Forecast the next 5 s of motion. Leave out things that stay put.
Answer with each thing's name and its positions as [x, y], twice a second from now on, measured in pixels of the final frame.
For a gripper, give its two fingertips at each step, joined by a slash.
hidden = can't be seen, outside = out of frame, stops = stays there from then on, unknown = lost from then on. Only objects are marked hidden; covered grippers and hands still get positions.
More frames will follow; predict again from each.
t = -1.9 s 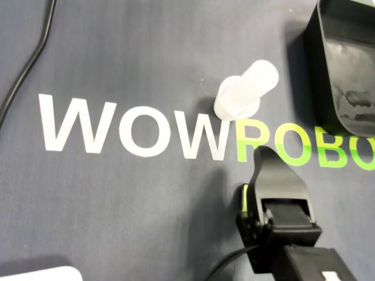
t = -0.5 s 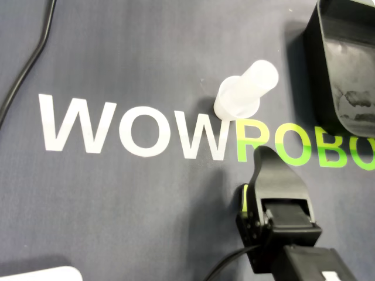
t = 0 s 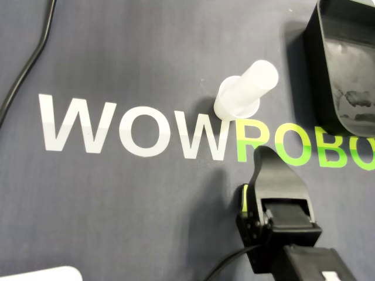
gripper: [244, 166]/[240, 188] [244, 166]/[240, 188] [244, 166]/[240, 188] [244, 166]/[240, 188] [247, 163]/[242, 184] [268, 118]/[261, 142] [280, 89]/[295, 106] [269, 73]/[305, 77] [282, 10]/[324, 14] [249, 80]/[281, 83] [238, 92]/[267, 95]

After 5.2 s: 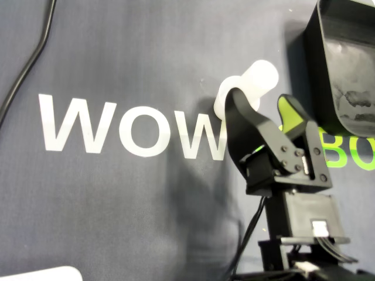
white translucent tube: [248, 88] [248, 88] [248, 88] [250, 87] [252, 86] [255, 86] [277, 76] [327, 54] hidden hidden hidden
gripper: [234, 95]/[262, 97] [229, 82]/[256, 85] [220, 72]/[245, 75] [220, 70]/[239, 71] [229, 69]/[238, 70] [231, 70]/[236, 70] [252, 47]/[257, 47] outside outside outside outside

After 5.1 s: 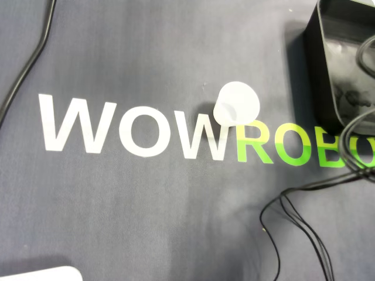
white translucent tube: hidden hidden hidden hidden [362, 48] [312, 59] [275, 63] [256, 75] [253, 74] hidden hidden
small white plastic cup: [236, 104] [236, 104] [236, 104] [236, 104] [236, 104] [236, 104] [236, 104] [236, 101] [237, 96] [237, 94] [237, 93]
gripper: outside outside outside outside outside [287, 14]/[293, 14] [243, 41]/[248, 41] [233, 59]/[238, 59] [234, 43]/[239, 43] [225, 42]/[244, 43] outside

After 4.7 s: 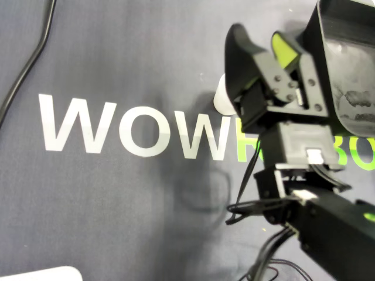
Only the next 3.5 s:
gripper: [235, 29]/[256, 30] outside/[300, 14] [264, 121]/[257, 144] [243, 166]/[239, 185] stops

